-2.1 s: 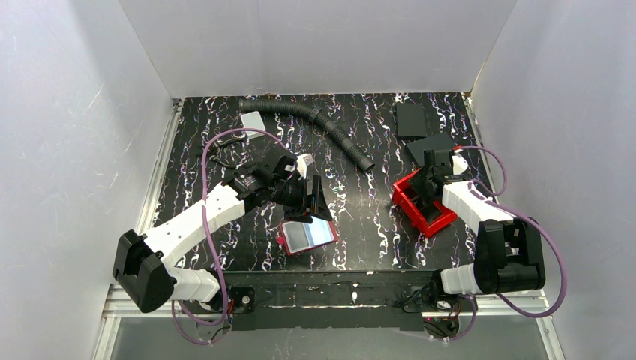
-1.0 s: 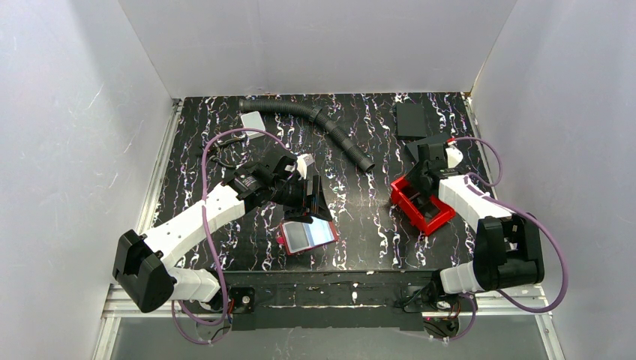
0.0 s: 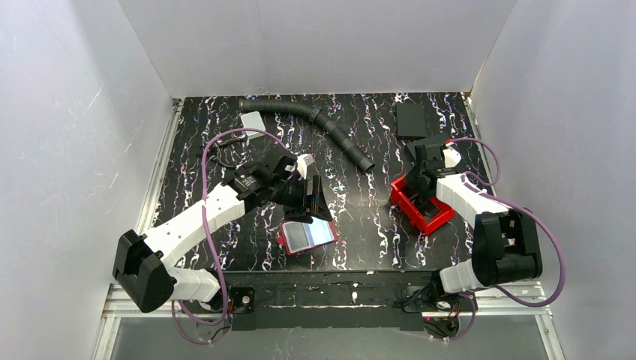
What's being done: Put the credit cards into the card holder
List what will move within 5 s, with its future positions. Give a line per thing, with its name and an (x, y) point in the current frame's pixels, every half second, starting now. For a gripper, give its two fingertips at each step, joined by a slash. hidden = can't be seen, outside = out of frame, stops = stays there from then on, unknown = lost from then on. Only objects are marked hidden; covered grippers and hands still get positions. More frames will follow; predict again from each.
robot's right gripper: (410, 182)/(421, 191) (410, 181)/(420, 189) (409, 180)/(421, 190) (409, 180)/(420, 190) (407, 179)/(417, 189) (409, 173)/(417, 182) (408, 181)/(418, 192) (408, 182)/(411, 185) (410, 179)/(410, 179) (408, 179)/(408, 179) (414, 172)/(414, 172)

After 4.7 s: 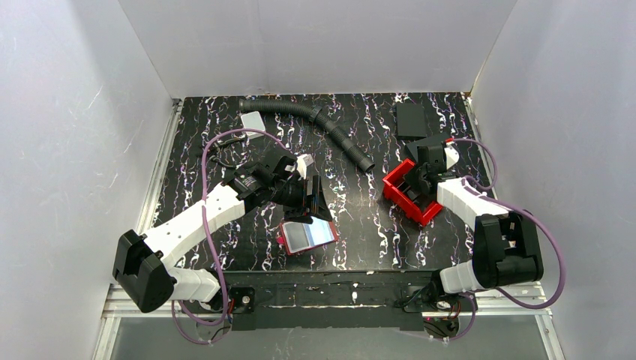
robot's right gripper: (407, 178)/(408, 179) (416, 172)/(416, 172) (413, 174)/(414, 175) (413, 187)/(423, 194) (415, 192)/(423, 201) (416, 193)/(417, 195) (422, 188)/(422, 188) (431, 187)/(431, 187) (437, 178)/(437, 178) (419, 186)/(419, 186) (417, 182)/(417, 182)

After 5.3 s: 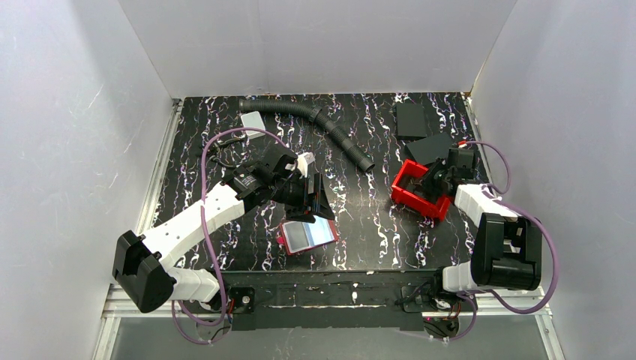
red plastic bin: (422, 190) (418, 197) (412, 206) (409, 209) stops
robot's left gripper: (316, 220)/(334, 217) (316, 220)/(334, 217) (318, 220)/(337, 216) (323, 219)/(341, 216) (326, 221)/(344, 219) (325, 223)/(343, 220) (324, 224)/(342, 221) (323, 224)/(342, 221) (323, 224)/(342, 221) (322, 224)/(341, 222) (328, 223)/(347, 220)
robot's right gripper: (416, 182)/(417, 183) (416, 184)/(425, 191) (389, 197)/(400, 205) (388, 194)/(401, 205) (395, 197)/(404, 206) (397, 196)/(405, 204) (397, 195)/(406, 205) (397, 197)/(406, 207) (397, 197)/(406, 206) (397, 192)/(405, 200) (371, 198)/(385, 205)

